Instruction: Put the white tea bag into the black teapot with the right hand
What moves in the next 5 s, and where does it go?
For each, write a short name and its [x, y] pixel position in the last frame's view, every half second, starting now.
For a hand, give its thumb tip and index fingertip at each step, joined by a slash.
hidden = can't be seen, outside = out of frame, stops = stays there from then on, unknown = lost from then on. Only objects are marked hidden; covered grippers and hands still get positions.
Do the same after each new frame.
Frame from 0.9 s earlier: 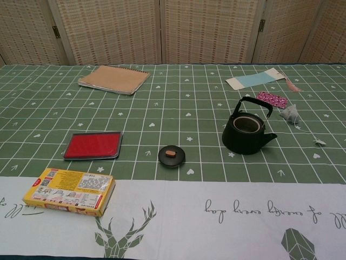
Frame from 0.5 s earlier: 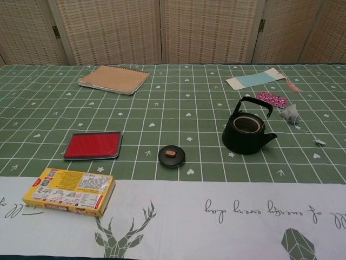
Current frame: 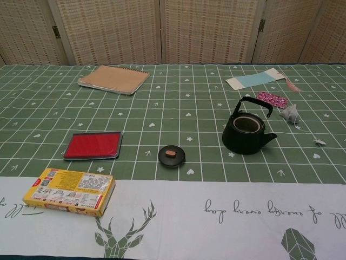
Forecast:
right robot hand: outside outside [345, 139]/[337, 125] [341, 144]/[332, 132] [332, 148]/[324, 136] [324, 149]/[318, 138] [321, 147]/[316, 138] [321, 146]/[317, 140] [322, 145]/[323, 141] [325, 139]/[327, 135] [308, 104]/[310, 100]

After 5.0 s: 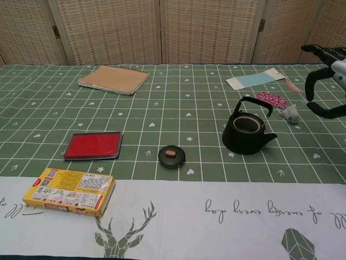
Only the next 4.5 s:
white tea bag: [290, 114] [273, 129] [260, 115] [254, 120] [248, 118] [246, 126] stops
right robot hand: [308, 104]/[310, 100] [302, 48]/[304, 43] [283, 40]/[285, 35] [270, 48]/[271, 44] [261, 52]/[263, 48] [263, 86]/[264, 81] [277, 121]/[278, 116] [288, 136]/[263, 102] [329, 125]/[297, 74] outside

